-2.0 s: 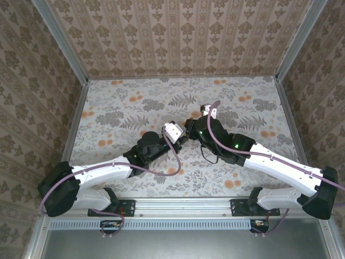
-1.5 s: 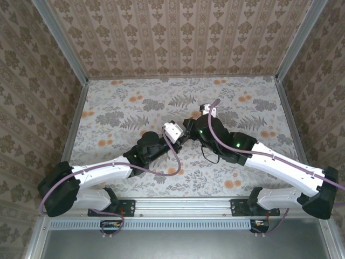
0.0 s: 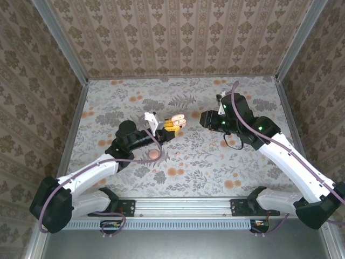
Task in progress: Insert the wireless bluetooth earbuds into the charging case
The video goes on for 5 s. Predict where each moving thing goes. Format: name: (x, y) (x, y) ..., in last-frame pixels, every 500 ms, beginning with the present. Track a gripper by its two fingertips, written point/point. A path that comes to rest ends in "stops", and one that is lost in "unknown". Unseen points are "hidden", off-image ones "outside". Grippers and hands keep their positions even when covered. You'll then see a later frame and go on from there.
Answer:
peach oval charging case: (179, 120) (175, 124) (175, 127) (176, 128) (177, 129) stops
robot's left gripper: (177, 125)/(178, 127) (173, 129)/(175, 131) (173, 131)/(174, 134) (174, 132)/(175, 135) (175, 133)/(176, 136) (176, 135)/(177, 137) stops
robot's right gripper: (202, 118)/(208, 120) (212, 134)/(218, 136) (209, 136)/(213, 137) (209, 139)/(212, 139) (216, 150)/(219, 150) (216, 153)/(221, 154) (217, 148)/(222, 148) (218, 153)/(222, 153) (209, 157)/(212, 157) (209, 147)/(215, 149) (208, 147)/(215, 148)

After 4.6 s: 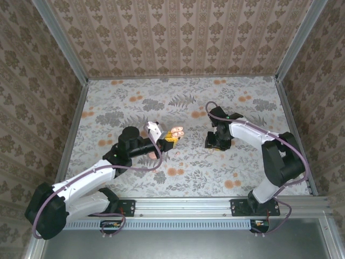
peach oval charging case: (177, 132) (177, 132) (178, 132) (178, 132) (178, 132) (180, 131) (185, 128) (189, 126) stops
robot's left gripper: (175, 136)/(177, 139) (175, 136)/(176, 138) (176, 137)/(177, 139) (176, 137)/(177, 139) (175, 136)/(177, 139) (177, 137)/(179, 140) (182, 132)/(184, 134) (187, 131)/(189, 134) stops
robot's right gripper: (209, 148)/(215, 149) (209, 148)/(215, 149) (209, 149)/(214, 149) (209, 149)/(214, 149) (211, 149)/(215, 149) (210, 130)/(213, 130) (205, 120)/(208, 119) (197, 118)/(200, 117) (194, 119)/(196, 118) (191, 121)/(193, 120) (194, 121)/(196, 120)

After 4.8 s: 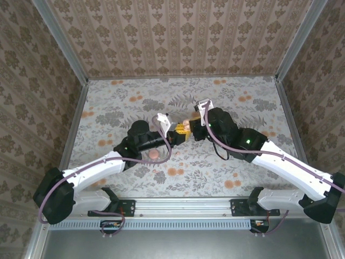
robot's right gripper: (192, 121)/(194, 120) (199, 118)/(201, 117) (199, 121)/(201, 119) (193, 121)/(195, 119) (192, 121)/(194, 120) (191, 121)/(193, 120) (190, 123)/(192, 121) (189, 125)/(192, 123) (188, 127)/(193, 124) (187, 128)/(194, 124) (193, 119)/(201, 116)

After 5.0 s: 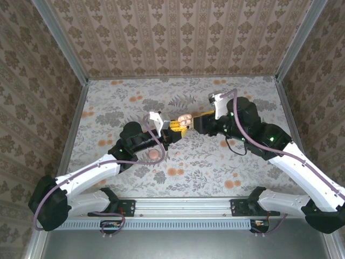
peach oval charging case: (185, 120) (187, 128) (188, 128) (190, 129) (191, 129) (190, 129) (179, 120) (167, 113) (173, 120) (175, 124) (172, 124)
peach earbud: (188, 121) (190, 129) hidden hidden hidden hidden hidden hidden hidden hidden hidden
robot's left gripper: (184, 125)/(185, 128) (185, 132)/(186, 134) (188, 134)/(188, 137) (189, 133)/(189, 136) (188, 132)/(189, 134) (188, 131)/(189, 133) (180, 123)/(181, 124) (158, 113)/(159, 113) (174, 125)/(176, 125) (175, 125)/(177, 125) (154, 115)/(161, 116)
robot's right gripper: (193, 119)/(201, 116) (193, 113)/(199, 115) (189, 117)/(193, 119) (187, 119)/(190, 121) (186, 120)/(189, 122) (187, 121)/(190, 122) (195, 120)/(200, 121) (200, 125)/(207, 127) (200, 130)/(207, 133) (200, 133)/(208, 136) (196, 138)/(205, 140)

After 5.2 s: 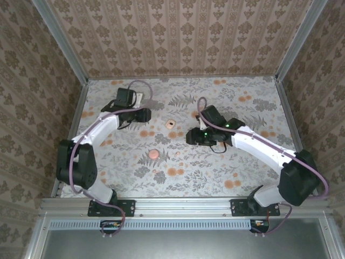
round pink charging case: (154, 154) (154, 154) (154, 154) (154, 155) (156, 152) (159, 149) (160, 149) (160, 149) (160, 149) hidden hidden
robot's left gripper: (141, 115)/(149, 115) (115, 137)/(126, 135) (119, 144)/(129, 141) (121, 146)/(131, 143) (121, 146)/(131, 143) (122, 145)/(132, 142) (123, 145)/(132, 141) (123, 145)/(133, 141) (125, 145)/(134, 141) (132, 141)/(139, 139) (139, 138)/(144, 136)
robot's right gripper: (188, 140)/(197, 141) (156, 151)/(166, 149) (149, 154)/(161, 150) (151, 157)/(163, 152) (170, 151)/(182, 146) (166, 143)/(179, 140) (153, 151)/(166, 147) (155, 153)/(166, 149) (158, 152)/(165, 149) (159, 151)/(165, 146) (155, 150)/(160, 144)

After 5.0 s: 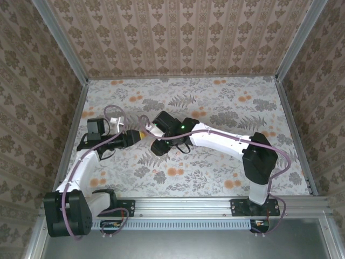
round pink charging case: hidden hidden hidden (152, 130) (161, 119) (164, 115) (165, 112) (166, 112) (167, 117) (171, 120) (175, 123)
robot's left gripper: (140, 138)/(144, 136) (149, 142)/(153, 140) (152, 141)/(153, 140) (149, 128)/(150, 128) (157, 115)/(158, 115) (161, 112)/(162, 112) (162, 110)/(163, 110) (163, 110)/(163, 109) (161, 115)/(164, 115) (159, 119)/(162, 125) (173, 125)/(174, 133)
robot's right gripper: (155, 149)/(160, 144) (153, 148)/(157, 142) (153, 147)/(158, 141) (171, 126)/(180, 122) (173, 112)/(180, 113) (167, 111)/(171, 114) (168, 109)/(169, 110) (166, 109)/(167, 109) (168, 115)/(170, 115) (176, 119)/(177, 117) (177, 121)/(178, 119)

